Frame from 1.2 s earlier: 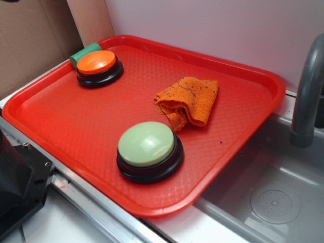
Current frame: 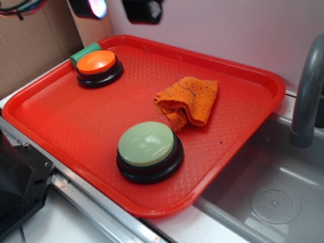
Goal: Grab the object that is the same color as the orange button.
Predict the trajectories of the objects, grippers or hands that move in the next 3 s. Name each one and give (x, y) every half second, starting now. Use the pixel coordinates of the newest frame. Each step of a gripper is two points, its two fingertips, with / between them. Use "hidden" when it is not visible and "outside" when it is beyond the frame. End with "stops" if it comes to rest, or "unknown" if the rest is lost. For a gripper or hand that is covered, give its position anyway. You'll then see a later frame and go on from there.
orange cloth: (187, 101) (188, 102) (188, 102) (188, 103) (183, 96) (147, 56) (89, 24)
robot's right gripper: (102, 23)/(145, 25) (160, 80)/(203, 77) (176, 103)/(217, 103) (186, 103)/(209, 103) (183, 98)/(196, 98) (142, 54)/(155, 54) (86, 26)/(96, 26)

